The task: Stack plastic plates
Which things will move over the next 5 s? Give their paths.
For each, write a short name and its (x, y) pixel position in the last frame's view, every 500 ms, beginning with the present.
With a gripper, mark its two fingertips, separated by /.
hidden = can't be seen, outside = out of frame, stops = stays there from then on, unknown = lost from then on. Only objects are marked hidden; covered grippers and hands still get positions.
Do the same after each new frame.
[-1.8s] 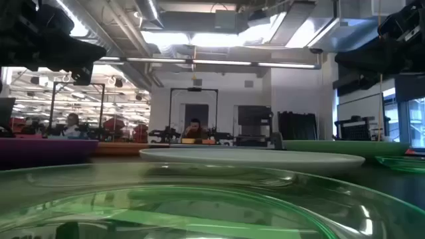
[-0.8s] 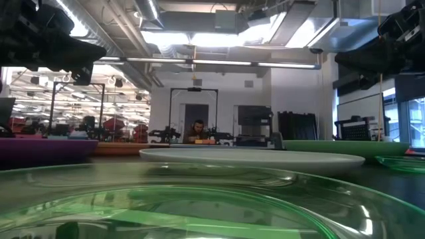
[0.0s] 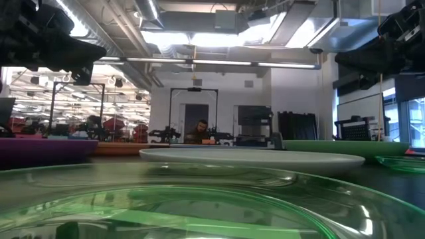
blue plastic plate: (216, 149) (216, 149) (216, 149) (216, 149) (216, 149) (216, 149) (216, 149) (216, 149) (219, 115) (226, 87) (249, 93)
left gripper: (106, 50)/(104, 53) (110, 41)/(109, 45) (116, 32)/(115, 36) (123, 26)/(122, 30) (132, 30)/(131, 35) (132, 24)/(131, 29) (135, 14)/(134, 18) stops
right gripper: (335, 57)/(336, 60) (336, 47)/(336, 50) (334, 38)/(334, 42) (315, 43)/(316, 47) (275, 74)/(278, 76) (255, 123)/(260, 126) (254, 145)/(260, 151) (253, 148)/(256, 153) (260, 103)/(262, 110) (280, 64)/(281, 73) (335, 62)/(337, 73)

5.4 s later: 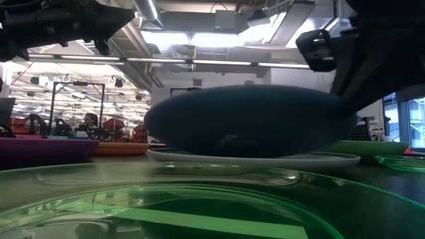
blue plastic plate: (251, 121) (252, 141) (252, 153) stops
opaque green plate: (345, 149) (345, 149) (345, 149) (345, 149) (331, 143) (300, 126) (261, 92) (255, 127) (255, 133) stops
left gripper: (134, 11)/(133, 16) (134, 11)/(133, 16) (135, 12)/(134, 17) (136, 13)/(135, 18) (136, 14)/(135, 18) (136, 15)/(135, 20) (136, 15)/(135, 20) (137, 17)/(136, 21) (153, 11)/(151, 16) (165, 25)/(163, 32) outside
right gripper: (332, 104)/(337, 117) (330, 99)/(347, 107) (329, 113)/(348, 118) (334, 139)/(341, 146) (330, 134)/(333, 143) (311, 114)/(310, 123) (316, 73)/(315, 82) (315, 103)/(325, 115) (307, 53)/(311, 64) (331, 27)/(335, 42) outside

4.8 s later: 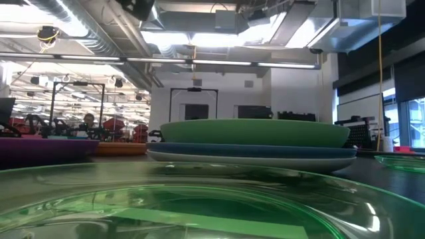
purple plastic plate: (40, 151) (40, 151) (40, 151) (40, 151) (40, 151) (41, 151) (49, 136) (107, 80) (168, 70) (229, 93) (244, 110)
left gripper: outside outside (41, 92)/(48, 90) (21, 121)/(33, 118) (15, 140)/(30, 135) (9, 163)/(20, 152) (21, 138)/(28, 129) (90, 68)/(95, 61) (158, 58)/(162, 52) (224, 89)/(227, 83) (235, 119)/(240, 113)

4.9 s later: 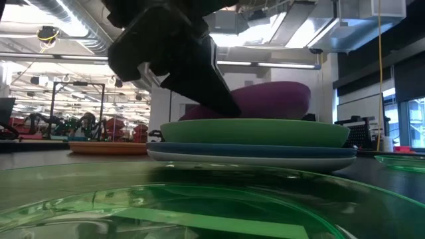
purple plastic plate: (244, 108) (243, 119) hidden hidden hidden hidden hidden hidden hidden hidden hidden
orange plastic plate: (110, 148) (110, 148) (110, 148) (110, 148) (110, 148) (110, 148) (108, 147) (163, 101) (216, 74) (232, 97) hidden
left gripper: (236, 117)/(240, 112) (228, 125)/(238, 121) (182, 86)/(190, 81) (141, 82)/(147, 78) (117, 125)/(121, 122) (109, 148)/(113, 144) (108, 154)/(111, 148) (158, 96)/(162, 91) (205, 60)/(209, 54) (215, 87)/(220, 82) (205, 75)/(211, 69)

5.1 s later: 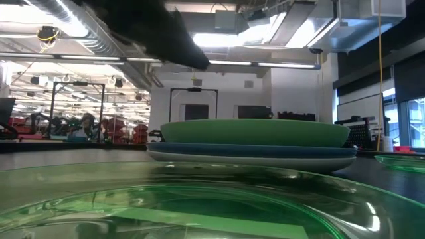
translucent green plate: (409, 163) (409, 163) (409, 163) (405, 154) (393, 131) (382, 109) (360, 87) (316, 72) (260, 75) (240, 122) hidden
left gripper: (203, 70)/(209, 64) (181, 43)/(185, 39) (160, 16)/(161, 15) (148, 0)/(146, 0) (148, 0)/(147, 0) (149, 0)/(147, 0) (150, 0)/(148, 0) (150, 0)/(149, 0) (152, 0)/(150, 0) (159, 0)/(158, 2) (161, 0)/(160, 3)
right gripper: outside outside outside outside outside (394, 87)/(396, 93) (377, 75)/(380, 81) (337, 58)/(340, 64) (278, 65)/(283, 71) (256, 120)/(265, 125) outside

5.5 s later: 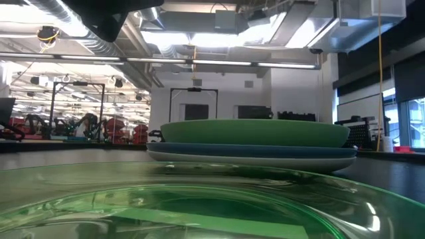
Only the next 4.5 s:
translucent pink plate: hidden hidden hidden hidden hidden hidden hidden (326, 50) (283, 83) (248, 109)
left gripper: (163, 0)/(161, 4) (167, 2)/(164, 8) (167, 3)/(165, 9) stops
right gripper: outside outside outside outside outside outside outside (359, 46)/(363, 53) (314, 82)/(319, 88) (278, 111)/(284, 116)

